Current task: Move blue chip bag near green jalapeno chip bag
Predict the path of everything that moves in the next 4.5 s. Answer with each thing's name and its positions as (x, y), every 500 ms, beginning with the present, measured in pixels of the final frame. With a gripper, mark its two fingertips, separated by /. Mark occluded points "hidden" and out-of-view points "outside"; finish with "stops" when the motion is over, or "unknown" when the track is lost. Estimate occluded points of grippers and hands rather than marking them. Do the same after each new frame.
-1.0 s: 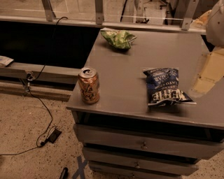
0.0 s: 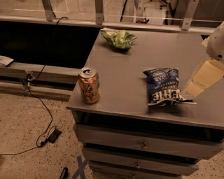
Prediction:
blue chip bag: (165, 87) (165, 87) (165, 86) (164, 84) (170, 76) (179, 53) (182, 45) (172, 39) (159, 30) (153, 26)
robot gripper: (188, 96)/(184, 92) (174, 101)/(174, 96) (168, 102)/(168, 97) (164, 100)/(165, 97) (169, 86)/(170, 84) (180, 63)/(181, 62) (183, 56)/(184, 54) (173, 49)/(174, 48) (159, 40)/(160, 38) (152, 35)/(153, 34)

